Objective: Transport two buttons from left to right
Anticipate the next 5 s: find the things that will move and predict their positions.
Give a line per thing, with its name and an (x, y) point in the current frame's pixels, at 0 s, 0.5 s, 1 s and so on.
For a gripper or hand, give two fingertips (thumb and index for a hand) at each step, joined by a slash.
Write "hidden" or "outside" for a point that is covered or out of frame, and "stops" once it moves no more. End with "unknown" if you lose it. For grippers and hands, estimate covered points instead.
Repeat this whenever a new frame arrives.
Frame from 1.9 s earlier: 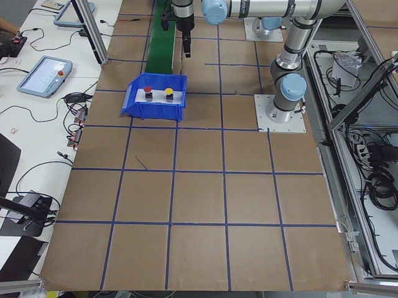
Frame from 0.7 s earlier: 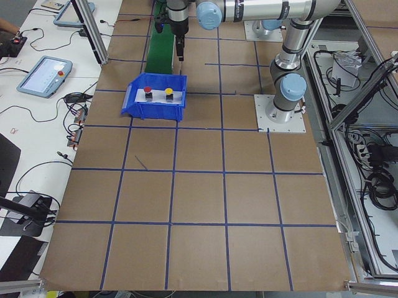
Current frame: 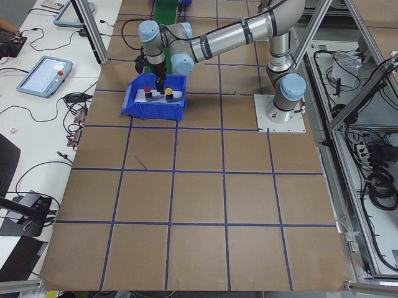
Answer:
yellow push button: (169, 94) (169, 94) (169, 94) (169, 94) (165, 83) (160, 71) (158, 64) stops
robot's left gripper: (163, 94)/(165, 81) (164, 97)/(165, 84) (168, 100)/(169, 86) (169, 98)/(169, 91) (166, 96)/(166, 90) (159, 79)/(160, 74) (155, 61)/(155, 56) (156, 64)/(156, 59) (156, 66)/(156, 61) (155, 67)/(155, 62) (150, 64)/(151, 51)

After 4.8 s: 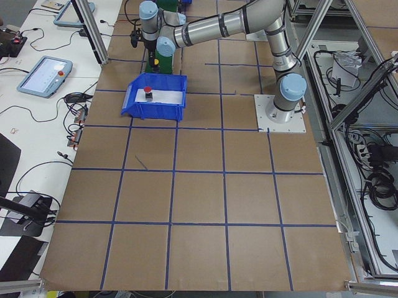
yellow push button: (156, 65) hidden hidden hidden hidden hidden hidden hidden hidden (158, 50) hidden
red push button: (148, 94) (148, 94) (148, 94) (148, 94) (148, 94) (148, 94) (149, 94) (149, 89) (151, 79) (157, 58) (156, 61)
robot's left gripper: (152, 67)/(153, 55) (144, 64)/(145, 51) (140, 76)/(142, 63) (146, 95)/(147, 82) (151, 101)/(151, 88) (146, 100)/(147, 88) (147, 100)/(148, 91) (148, 97)/(148, 92) (149, 85)/(149, 80) (156, 58)/(157, 54) (153, 65)/(153, 60)

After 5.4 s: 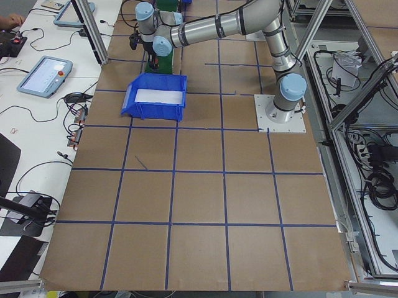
yellow push button: hidden hidden hidden (159, 43) (159, 42) (159, 41) (159, 40) (159, 38) (159, 37) stops
red push button: (155, 64) (156, 62) (158, 61) (158, 59) (158, 57) (158, 56) (159, 54) (159, 52) (159, 51) stops
human hand: (21, 19)/(24, 21) (31, 11)/(36, 11) (40, 4)/(47, 2) (30, 5)/(35, 2) (29, 5)/(34, 3) (32, 5)/(37, 6) (33, 5)/(39, 5) (33, 4)/(38, 2) (33, 3)/(39, 0) (35, 2)/(42, 0) (37, 2)/(44, 0)
robot's left gripper: (154, 68)/(154, 64) (157, 70)/(157, 63) (156, 62)/(157, 49) (159, 58)/(160, 46) (181, 56)/(180, 43) (188, 52)/(188, 39) (187, 53)/(187, 41) (189, 56)/(189, 43) (189, 56)/(189, 43) (188, 52)/(189, 40) (189, 51)/(190, 38)
robot's right gripper: outside outside outside outside outside outside outside outside outside outside (172, 4)/outside

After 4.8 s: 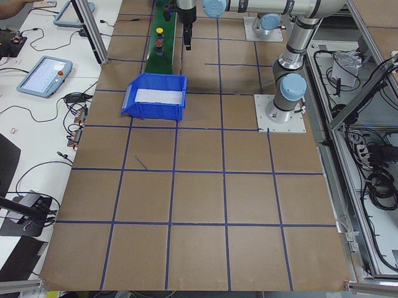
yellow push button: (160, 34) (160, 33) (160, 31) (160, 30) (160, 29) (161, 28) (161, 26) (161, 25) (161, 24) stops
red push button: (159, 48) (159, 47) (159, 45) (160, 44) (160, 42) (160, 41) (160, 39) (160, 38) (161, 37) stops
human hand: (37, 2)/(44, 0) (37, 2)/(44, 0) (36, 2)/(43, 0) (36, 2)/(43, 0) (36, 2)/(43, 0) (36, 2)/(42, 0) (34, 2)/(41, 0) (33, 2)/(39, 0) (28, 10)/(34, 7) (22, 19)/(29, 15) (16, 29)/(23, 24)
robot's right gripper: (176, 4)/outside (167, 5)/outside (170, 5)/outside (171, 4)/outside (172, 4)/(159, 1) stops

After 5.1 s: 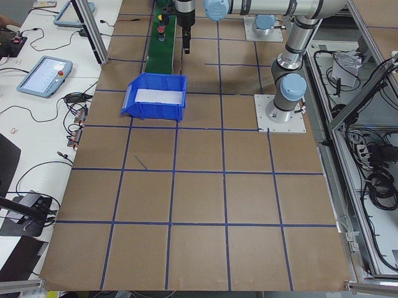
yellow push button: (162, 21) (162, 20) (162, 19) (162, 17) (162, 16) (162, 15) (162, 14) (163, 13) (163, 12) stops
red push button: (161, 34) (161, 33) (161, 31) (162, 30) (162, 29) (162, 28) (162, 26) (162, 25) (162, 24) stops

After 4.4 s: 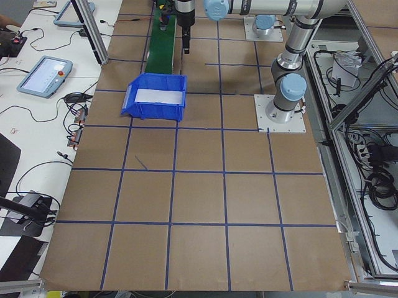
red push button: (163, 23) (163, 22) (163, 21) (163, 20) (163, 19) (164, 18) (164, 16) (164, 15) (164, 14) stops
robot's right gripper: (170, 10)/(158, 8) (170, 10)/(157, 9) (170, 10)/(157, 9) (170, 11)/(157, 9) (169, 11)/(157, 10) (166, 10)/(160, 9) outside outside outside outside outside

